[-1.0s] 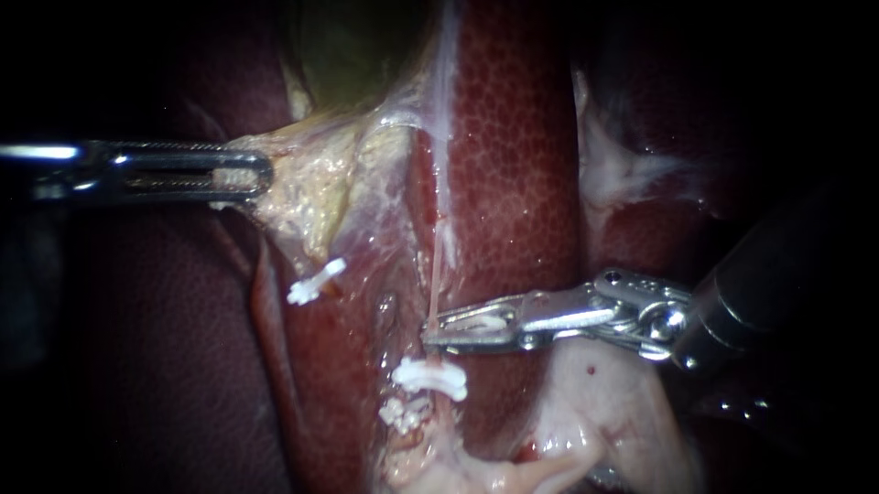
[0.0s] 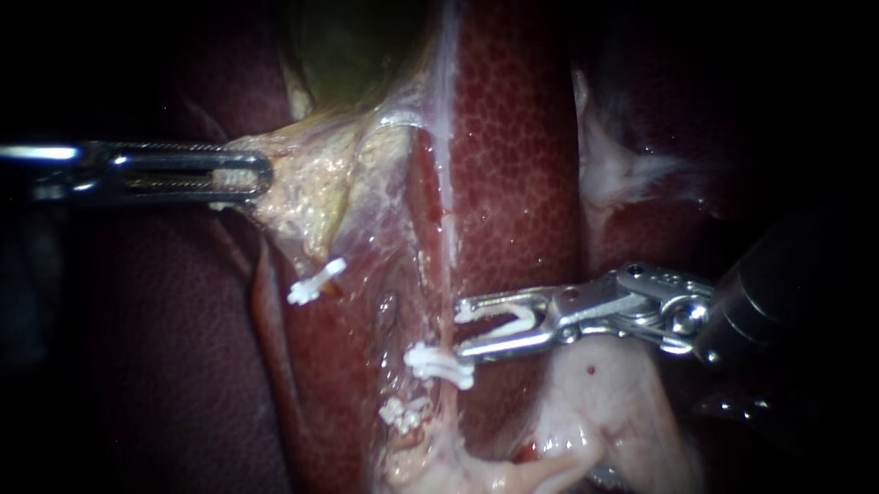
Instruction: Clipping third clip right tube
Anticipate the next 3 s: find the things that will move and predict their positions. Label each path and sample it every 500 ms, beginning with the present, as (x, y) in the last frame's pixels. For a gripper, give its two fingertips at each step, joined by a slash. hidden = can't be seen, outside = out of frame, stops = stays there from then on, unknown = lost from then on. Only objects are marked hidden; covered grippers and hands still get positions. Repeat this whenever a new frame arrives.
white surgical clip: (494, 324) (482, 320) (448, 322) (434, 320) (435, 316) stops
right gripper: (457, 305)/(457, 355) (448, 295)/(445, 351) (413, 301)/(408, 354) (400, 298)/(394, 349) (399, 300)/(394, 339) (399, 302)/(394, 329) (398, 303)/(394, 322)

